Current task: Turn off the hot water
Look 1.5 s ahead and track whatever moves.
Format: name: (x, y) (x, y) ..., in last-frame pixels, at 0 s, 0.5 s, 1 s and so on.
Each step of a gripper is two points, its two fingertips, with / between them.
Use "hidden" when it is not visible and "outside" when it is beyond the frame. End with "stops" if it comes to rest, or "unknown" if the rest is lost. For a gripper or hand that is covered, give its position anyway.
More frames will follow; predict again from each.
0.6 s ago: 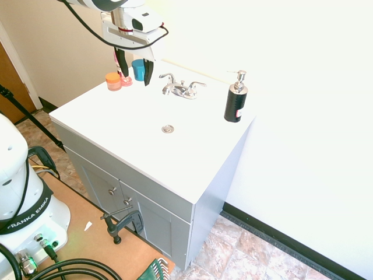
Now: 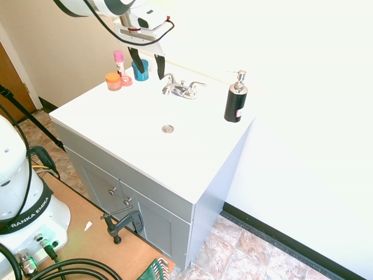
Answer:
robot gripper with black fingers: (142, 73)/(161, 79) (160, 75)/(176, 79) (160, 74)/(175, 77) (156, 71)/(171, 75)

